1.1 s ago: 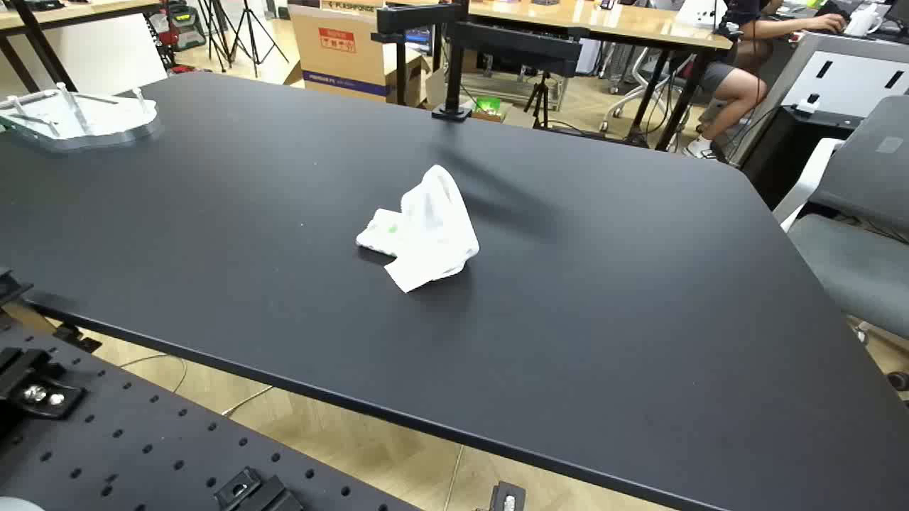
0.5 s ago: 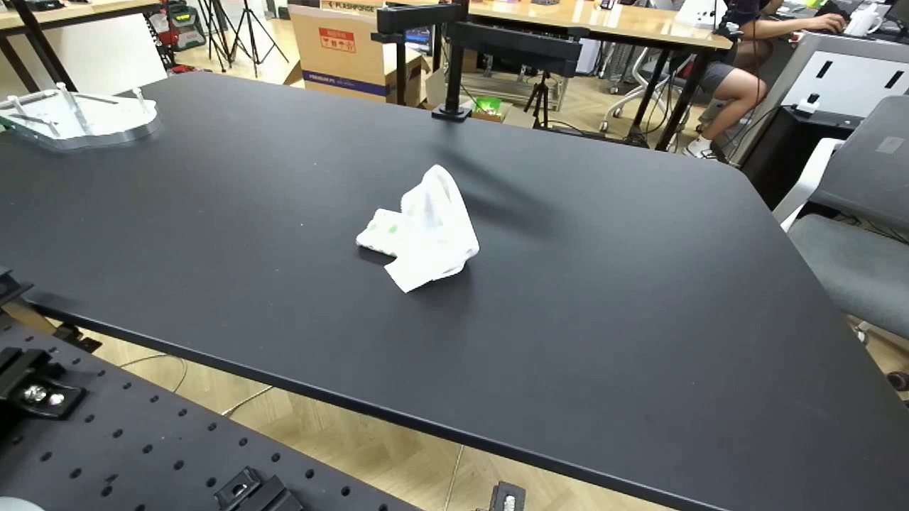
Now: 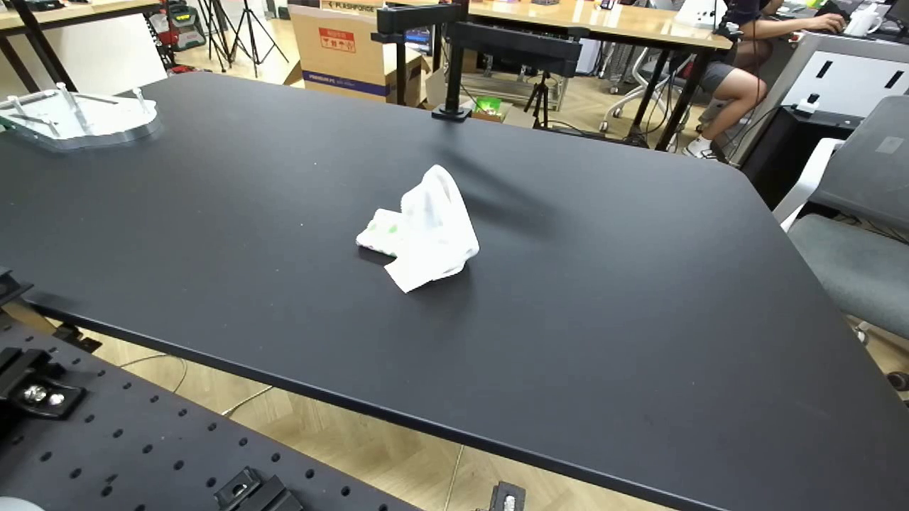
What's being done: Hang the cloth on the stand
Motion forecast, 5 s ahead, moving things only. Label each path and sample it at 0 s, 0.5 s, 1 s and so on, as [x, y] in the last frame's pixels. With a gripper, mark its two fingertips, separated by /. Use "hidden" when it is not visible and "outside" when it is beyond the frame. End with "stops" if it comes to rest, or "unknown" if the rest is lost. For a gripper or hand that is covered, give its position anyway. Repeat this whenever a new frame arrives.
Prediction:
white patterned cloth: [426, 233] [426, 233] [426, 233] [426, 233] [426, 233] [426, 233] [426, 233] [425, 234] [422, 235] [416, 183] [432, 104]
black two-finger gripper: outside outside [311, 56]/[432, 75] [343, 110]/[452, 128] [373, 163]/[470, 179] [391, 194]/[479, 209] [408, 204]/[474, 215] [419, 205]/[457, 211] [427, 196]/[445, 199] [425, 115]/[442, 118] outside

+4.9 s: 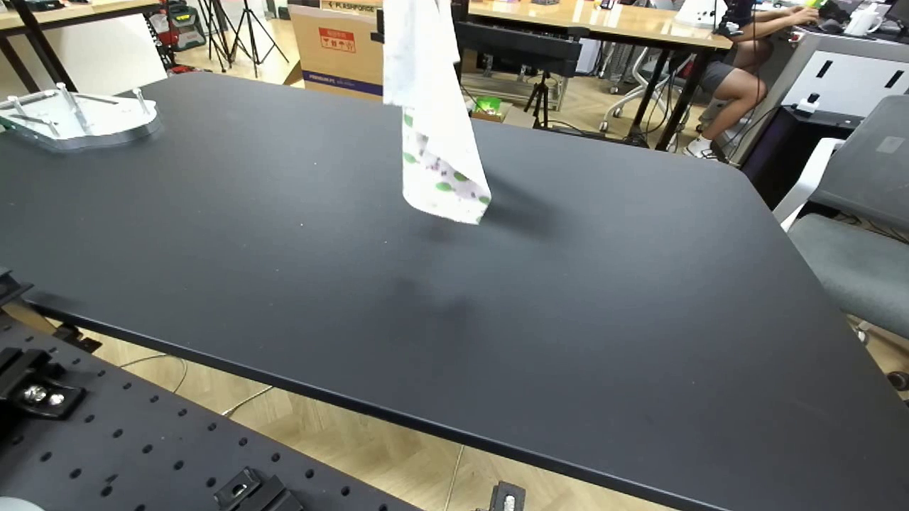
white patterned cloth: [433, 105] [425, 94] [431, 77] [445, 58] [428, 48] [437, 36] [433, 41] [430, 40] [426, 37] [416, 34] [412, 34]

